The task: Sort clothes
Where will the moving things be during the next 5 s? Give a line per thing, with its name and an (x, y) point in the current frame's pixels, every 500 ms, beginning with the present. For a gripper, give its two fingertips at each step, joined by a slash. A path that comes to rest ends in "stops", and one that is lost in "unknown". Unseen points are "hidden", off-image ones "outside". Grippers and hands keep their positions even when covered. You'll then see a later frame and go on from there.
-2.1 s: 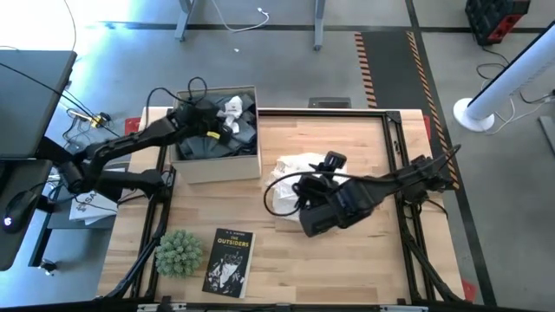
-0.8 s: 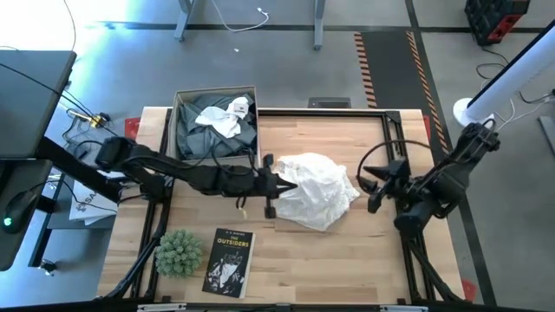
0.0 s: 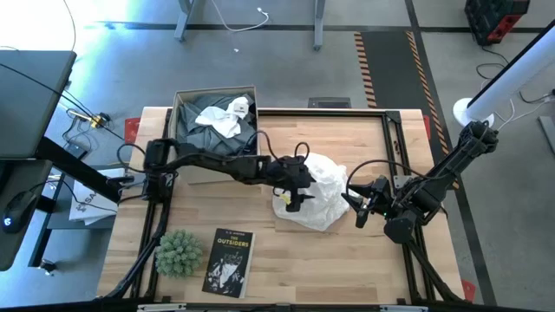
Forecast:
white shirt: (310, 190) (313, 186) (307, 180) (262, 97) (210, 87) (202, 95) (205, 102) (211, 115) (218, 125) stops
robot's left gripper: (316, 182)/(314, 197) (312, 181)/(312, 194) (310, 176)/(311, 178) (252, 67)/(254, 69) (193, 42)/(196, 45) (207, 49)/(210, 51) (156, 57)/(159, 59) (213, 88)/(215, 91) (238, 129)/(239, 130) (240, 127)/(242, 129) (228, 115)/(234, 123)

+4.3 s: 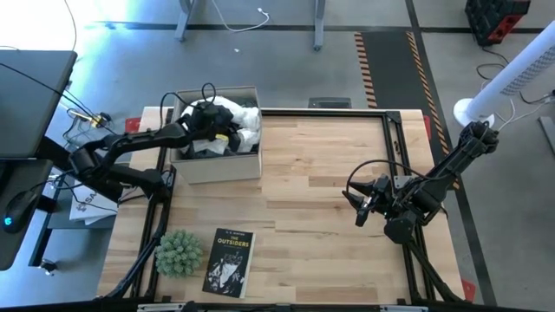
white shirt: (219, 127) (220, 127) (221, 128) (221, 128) (219, 128) (218, 128) (215, 127) (213, 126) (212, 126) (210, 120) (211, 119)
robot's left gripper: (242, 133)/(244, 135) (232, 118)/(237, 125) (225, 90)/(233, 97) (238, 124)/(242, 129) (223, 102)/(228, 107) (247, 118)/(250, 123) (242, 121)/(247, 126) (232, 121)/(234, 127) (230, 182)/(230, 183) (215, 164)/(215, 164) (225, 174)/(225, 174)
robot's right gripper: (342, 191)/(347, 183) (341, 193)/(346, 185) (340, 194)/(345, 186) (340, 194)/(345, 186) (340, 194)/(345, 186) (340, 193)/(345, 185) (340, 193)/(345, 185) (339, 189)/(344, 181) (350, 175)/(354, 168) (345, 180)/(350, 173) (344, 183)/(348, 175)

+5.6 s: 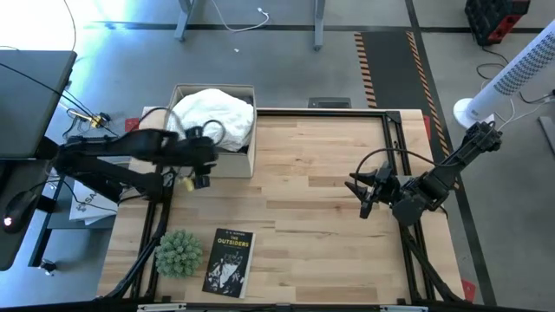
white shirt: (211, 120) (212, 120) (212, 120) (221, 121) (258, 126) (269, 123) (280, 120) (283, 120) (283, 120) (283, 120) (263, 120)
gray fabric bin: (210, 131) (212, 131) (212, 131) (220, 133) (257, 139) (269, 136) (280, 132) (283, 132) (283, 132) (283, 132) (263, 132)
robot's left gripper: (214, 152)/(216, 162) (231, 157)/(231, 158) (227, 146)/(228, 155) (240, 161)/(239, 161) (288, 168)/(288, 169) (309, 150)/(308, 153) (277, 154)/(277, 163) (229, 170)/(229, 176) (232, 174)/(232, 177) (224, 172)/(224, 172) (209, 173)/(209, 173)
robot's right gripper: (344, 182)/(349, 175) (344, 183)/(349, 175) (344, 183)/(349, 175) (344, 183)/(349, 175) (344, 183)/(349, 175) (343, 184)/(348, 177) (348, 185)/(351, 177) (354, 205)/(355, 196) (352, 188)/(354, 181) (344, 159)/(347, 156) (331, 152)/(333, 149)

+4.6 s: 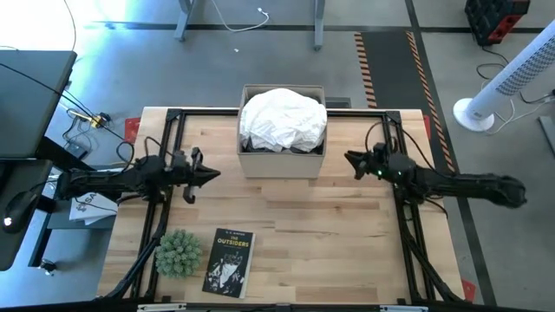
white shirt: (283, 120) (259, 120) (234, 120) (225, 120) stops
gray fabric bin: (283, 132) (258, 132) (234, 132) (224, 132) stops
robot's left gripper: (221, 173)/(221, 173) (207, 173)/(207, 173) (201, 176)/(201, 176) (205, 177)/(205, 178) (222, 188)/(222, 188) (227, 182)/(227, 182) (227, 176)/(227, 176) (228, 180)/(228, 180) (227, 181)/(227, 181) (220, 183)/(220, 183) (211, 179)/(211, 179)
robot's right gripper: (343, 155)/(346, 152) (323, 152)/(326, 149) (279, 142)/(282, 139) (286, 143)/(288, 139) (332, 190)/(331, 185) (347, 198)/(345, 193) (349, 190)/(348, 184) (349, 180)/(348, 175) (348, 171)/(349, 166) stops

